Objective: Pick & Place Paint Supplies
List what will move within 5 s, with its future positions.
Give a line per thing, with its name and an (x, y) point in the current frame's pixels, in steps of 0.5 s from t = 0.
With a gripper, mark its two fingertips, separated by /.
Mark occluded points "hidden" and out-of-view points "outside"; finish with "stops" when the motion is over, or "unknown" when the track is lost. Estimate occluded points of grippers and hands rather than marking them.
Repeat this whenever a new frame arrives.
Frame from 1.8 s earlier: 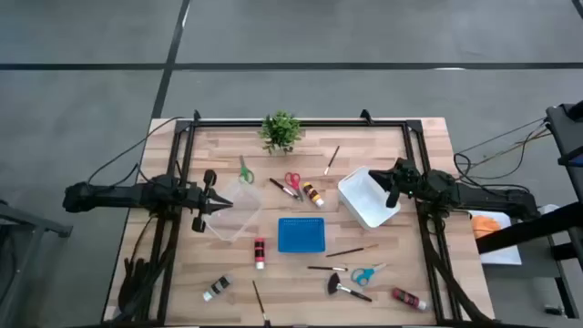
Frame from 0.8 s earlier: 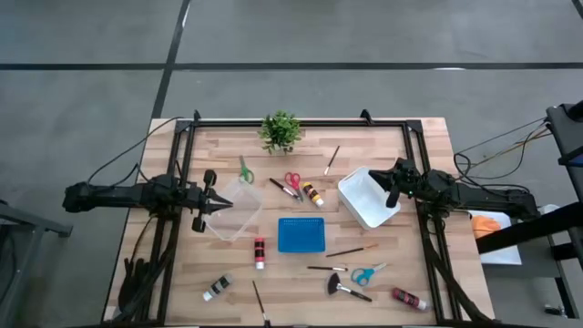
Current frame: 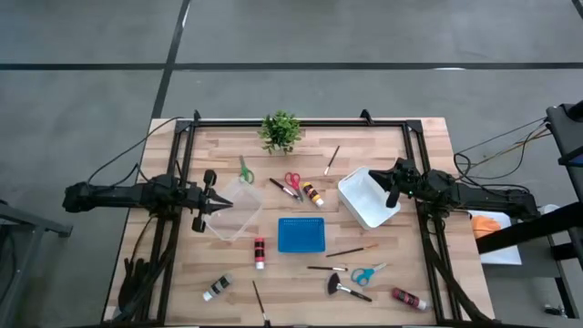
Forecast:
robot's left gripper: (233, 205)/(233, 207) (233, 205)/(233, 207) (233, 205)/(233, 207) (233, 205)/(233, 207) (233, 205)/(233, 207) (233, 204)/(232, 206) (229, 199)/(229, 201) (224, 211)/(223, 214) (193, 193)/(189, 204) (225, 177)/(221, 201) (229, 167)/(227, 190)
robot's right gripper: (368, 172)/(368, 172) (368, 172)/(368, 172) (368, 172)/(368, 172) (368, 172)/(368, 172) (368, 172)/(368, 172) (371, 165)/(371, 165) (400, 140)/(400, 140) (378, 155)/(378, 155) (372, 181)/(372, 181) (342, 192)/(342, 192) (332, 181)/(332, 181)

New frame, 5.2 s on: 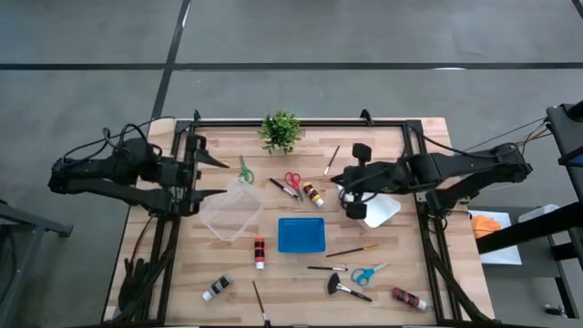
black fan brush: (348, 289) (348, 289) (348, 289) hidden hidden hidden hidden hidden hidden hidden (346, 243)
robot's left gripper: (230, 168)/(228, 191) (237, 180)/(233, 202) (248, 194)/(243, 213) (236, 226)/(227, 244) (237, 243)/(225, 261) stops
robot's right gripper: (331, 181)/(331, 181) (341, 206)/(342, 200) (340, 250)/(340, 236) (337, 290)/(338, 276) (329, 301)/(330, 287) (334, 296)/(334, 283) (334, 296)/(334, 282) (332, 287)/(332, 286) (326, 290)/(326, 290) (319, 278)/(319, 278) (328, 238)/(328, 238)

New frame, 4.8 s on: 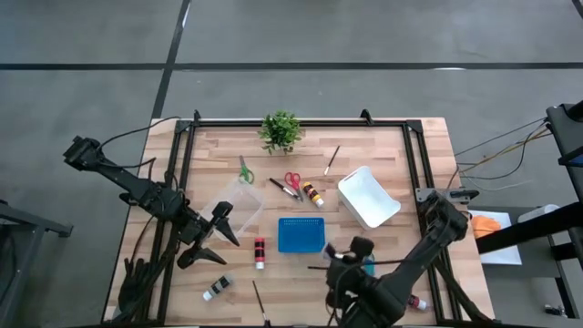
black fan brush: (343, 261) (349, 215) (364, 201) (364, 201) (364, 201) (362, 202) stops
robot's right gripper: (331, 253)/(331, 253) (339, 204)/(339, 204) (356, 190)/(356, 190) (360, 189)/(360, 189) (358, 189)/(358, 188) (358, 189)/(358, 189) (353, 190)/(360, 185) (351, 192)/(359, 185) (345, 216)/(351, 207) (360, 276)/(359, 263) (370, 284)/(371, 272)

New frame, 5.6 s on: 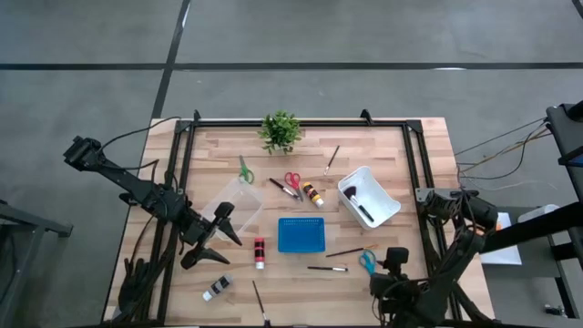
robot's right gripper: (376, 272)/(378, 261) (377, 270)/(379, 259) (380, 256)/(383, 246) (378, 250)/(381, 240) (377, 249)/(379, 239) (374, 247)/(377, 238) (376, 248)/(377, 242) (377, 247)/(377, 247) (376, 247)/(376, 247) (376, 251)/(376, 251) (380, 250)/(380, 250)

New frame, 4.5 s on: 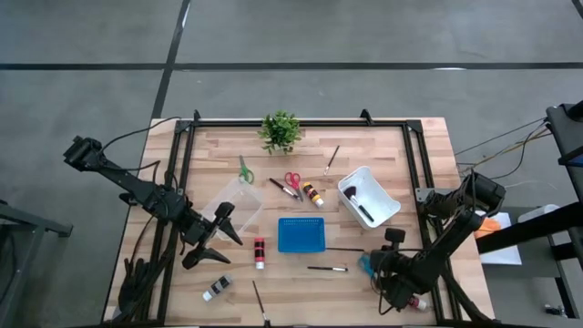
thin brush with orange tip: (351, 250) (353, 250) (357, 235) (359, 220) (361, 202) (363, 189) (365, 188) (363, 193) (366, 195) stops
robot's right gripper: (376, 251)/(376, 251) (380, 250)/(380, 250) (382, 237)/(382, 237) (382, 228)/(382, 228) (382, 213)/(382, 213) (384, 204)/(384, 204) (385, 203)/(385, 203) (386, 208)/(386, 208) stops

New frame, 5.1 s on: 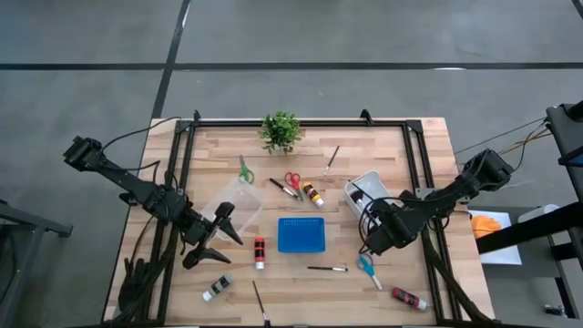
robot's right gripper: (388, 211)/(388, 211) (384, 210)/(384, 210) (382, 211)/(383, 210) (378, 213)/(385, 205) (374, 219)/(381, 211) (369, 216)/(376, 207) (369, 199)/(369, 199) (359, 191)/(359, 191) (354, 188)/(354, 188) (348, 185)/(348, 185) (346, 185)/(346, 185)

